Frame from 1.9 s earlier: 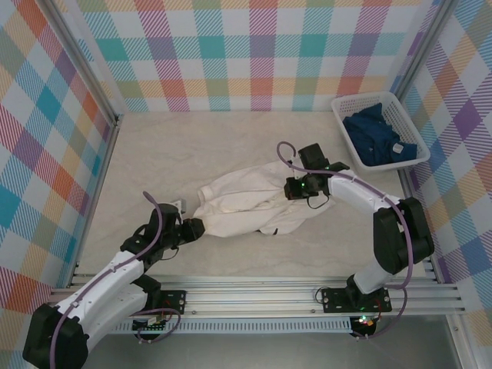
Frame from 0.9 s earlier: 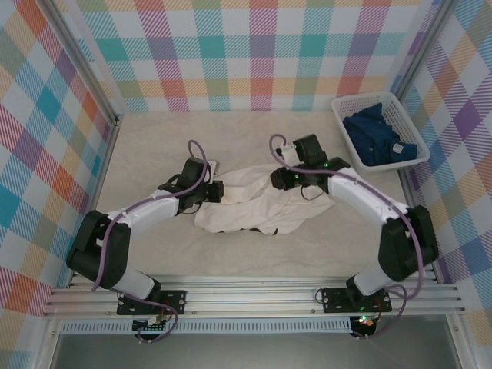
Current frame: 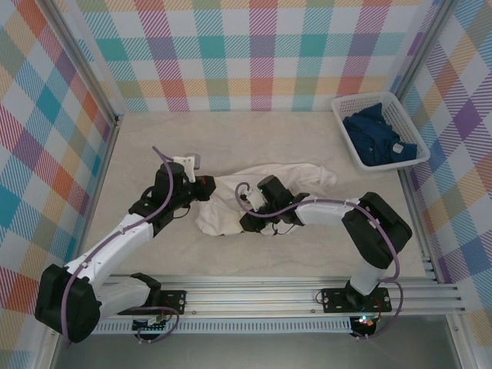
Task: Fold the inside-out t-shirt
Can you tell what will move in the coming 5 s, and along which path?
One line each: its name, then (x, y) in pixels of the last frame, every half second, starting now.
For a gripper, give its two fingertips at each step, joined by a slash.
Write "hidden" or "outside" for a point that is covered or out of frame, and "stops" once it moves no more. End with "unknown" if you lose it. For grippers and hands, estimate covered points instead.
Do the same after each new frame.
robot's left gripper: (213, 180)/(214, 180) (215, 181)/(215, 181) (216, 182)/(216, 182) (216, 182)/(216, 182) (208, 181)/(208, 181) (188, 182)/(205, 179) (223, 202)/(236, 202) (234, 190)/(234, 190) (231, 192)/(232, 192) (224, 194)/(224, 194) (213, 201)/(225, 204)
robot's right gripper: (240, 225)/(243, 222) (231, 202)/(237, 199) (226, 202)/(236, 193) (232, 187)/(232, 187) (239, 186)/(239, 186) (232, 182)/(232, 182) (228, 178)/(228, 178) (238, 177)/(243, 177) (244, 195)/(254, 186) (249, 178)/(249, 178) (252, 181)/(252, 181)

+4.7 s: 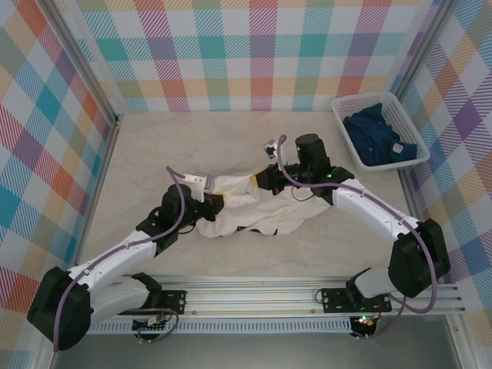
robot's left gripper: (221, 195)/(223, 196) (217, 197)/(230, 203) (243, 191)/(248, 193) (242, 183)/(242, 184) (240, 183)/(240, 183) (236, 183)/(237, 183) (216, 184)/(229, 191) (240, 191)/(240, 191) (238, 192)/(238, 192) (224, 189)/(228, 190) (216, 198)/(226, 203)
robot's right gripper: (252, 178)/(253, 178) (250, 181)/(250, 181) (250, 180)/(250, 180) (257, 176)/(265, 173) (250, 204)/(255, 195) (247, 201)/(247, 201) (243, 181)/(243, 181) (242, 182)/(244, 181) (253, 194)/(261, 189) (257, 186)/(257, 186) (255, 188)/(255, 188)

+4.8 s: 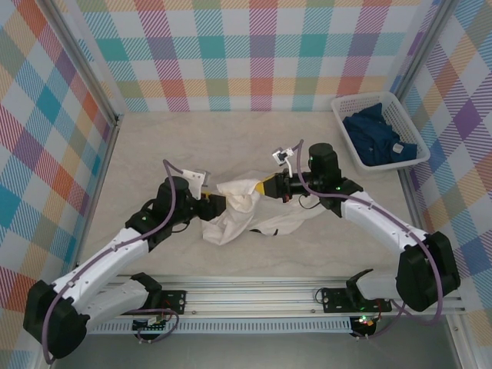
robot's left gripper: (213, 195)/(225, 199) (232, 196)/(246, 208) (237, 185)/(243, 191) (248, 195)/(248, 195) (249, 194)/(249, 194) (233, 186)/(234, 186) (216, 196)/(230, 201) (242, 205)/(249, 211) (245, 198)/(253, 204) (250, 198)/(253, 200) (247, 198)/(247, 198)
robot's right gripper: (257, 187)/(257, 187) (254, 185)/(254, 185) (256, 190)/(256, 190) (265, 189)/(272, 185) (255, 209)/(261, 203) (259, 199)/(259, 199) (253, 204)/(253, 204) (253, 203)/(253, 203) (253, 203)/(253, 203) (253, 202)/(253, 202) (256, 196)/(258, 195)

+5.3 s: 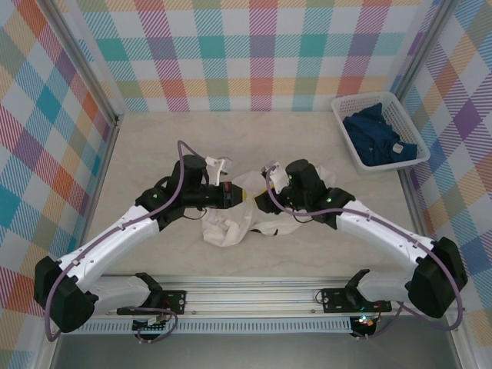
white t-shirt: (263, 204) (263, 204) (263, 203) (264, 202) (264, 204) (262, 208) (262, 209) (259, 195) (252, 178) (249, 194) (251, 194)
robot's left gripper: (245, 195)/(246, 195) (248, 198)/(249, 198) (215, 195)/(230, 198) (218, 198)/(235, 208) (239, 198)/(240, 199) (212, 223)/(229, 224) (207, 202)/(222, 196) (217, 151)/(217, 151) (203, 214)/(214, 212) (210, 205)/(227, 203) (239, 201)/(248, 204)
robot's right gripper: (256, 198)/(264, 192) (248, 211)/(253, 203) (261, 194)/(261, 194) (262, 196)/(262, 196) (271, 202)/(271, 202) (270, 208)/(280, 204) (257, 187)/(272, 182) (271, 142)/(271, 142) (277, 217)/(288, 212) (251, 188)/(265, 184) (279, 208)/(291, 207)

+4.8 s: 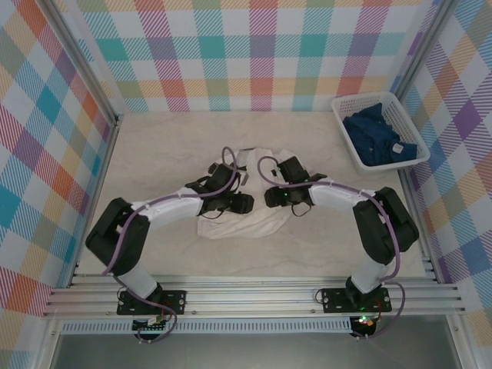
robot's left gripper: (237, 201)/(249, 204) (243, 199)/(244, 199) (238, 195)/(249, 198) (243, 202)/(243, 202) (241, 187)/(241, 187) (226, 175)/(227, 175) (231, 169)/(231, 169) (215, 169)/(215, 169) (209, 182)/(218, 182) (230, 196)/(243, 194) (239, 196)/(244, 194)
robot's right gripper: (269, 200)/(282, 197) (283, 212)/(294, 211) (274, 202)/(286, 198) (275, 205)/(286, 202) (257, 205)/(270, 199) (270, 211)/(273, 209) (258, 211)/(269, 200) (251, 200)/(252, 199) (256, 198)/(256, 198) stops

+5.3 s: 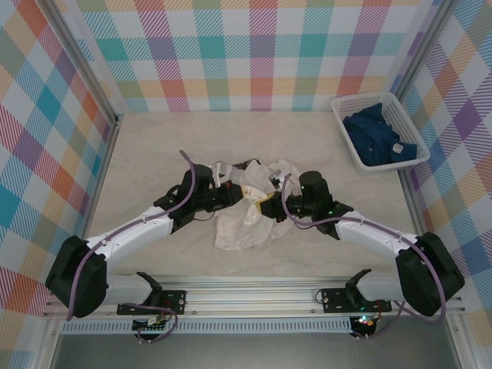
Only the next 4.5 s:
robot's left gripper: (244, 193)/(244, 193) (239, 193)/(239, 193) (238, 195)/(238, 195) (219, 202)/(219, 202) (227, 197)/(235, 202) (249, 196)/(255, 200) (250, 188)/(256, 192) (249, 189)/(249, 189) (248, 188)/(248, 188) (228, 185)/(234, 185)
robot's right gripper: (256, 205)/(258, 203) (254, 192)/(263, 185) (247, 201)/(253, 198) (256, 179)/(256, 179) (252, 180)/(252, 180) (253, 182)/(253, 181) (253, 181)/(253, 181) (258, 183)/(263, 181) (252, 200)/(259, 190) (248, 194)/(249, 194)

